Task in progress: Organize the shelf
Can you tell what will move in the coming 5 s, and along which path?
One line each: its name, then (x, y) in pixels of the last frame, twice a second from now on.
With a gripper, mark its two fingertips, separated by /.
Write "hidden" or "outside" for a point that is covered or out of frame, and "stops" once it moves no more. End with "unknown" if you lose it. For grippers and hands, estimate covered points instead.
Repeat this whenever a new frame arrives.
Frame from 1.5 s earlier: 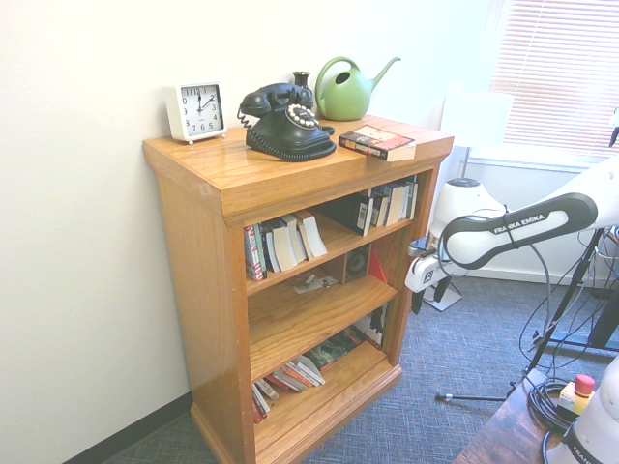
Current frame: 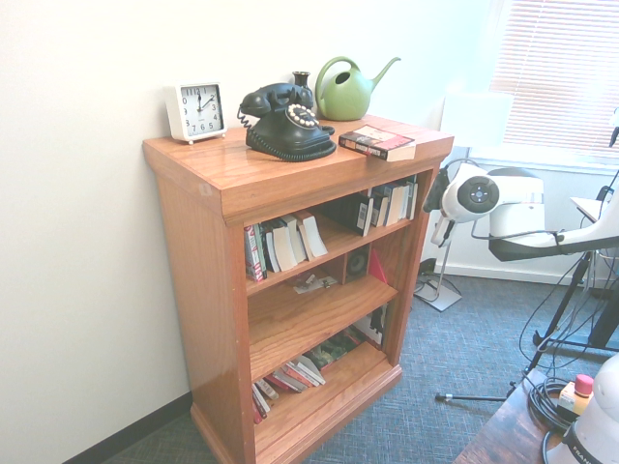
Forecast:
paperback book with red and black cover: (377, 143) (377, 143) (377, 143) (377, 143) (377, 143) (377, 143) (379, 141) (382, 138) (412, 131) (427, 178) (413, 217)
robot gripper: (426, 211)/(442, 180) (412, 180)/(428, 140) (399, 172)/(409, 136) (388, 166)/(394, 129) (381, 159)/(384, 127) (380, 155)/(382, 133) (383, 151)/(385, 134) (386, 148)/(389, 133) (419, 139)/(427, 128) (433, 185)/(442, 175) (420, 223)/(429, 213)

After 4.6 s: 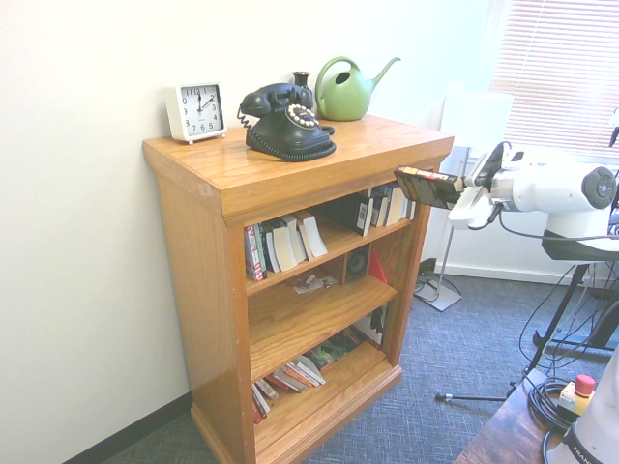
paperback book with red and black cover: (429, 188) (408, 224) (383, 239) (368, 237) (356, 233) (348, 230) (336, 232) (330, 231) (329, 232) (331, 231) (322, 228)
robot gripper: (436, 194)/(445, 185) (416, 230)/(425, 220) (390, 243)/(398, 234) (375, 242)/(383, 233) (363, 238)/(372, 229) (355, 235)/(363, 227) (341, 238)/(350, 229) (335, 238)/(348, 225) (331, 243)/(357, 218) (336, 237)/(363, 214) (322, 229)/(349, 206)

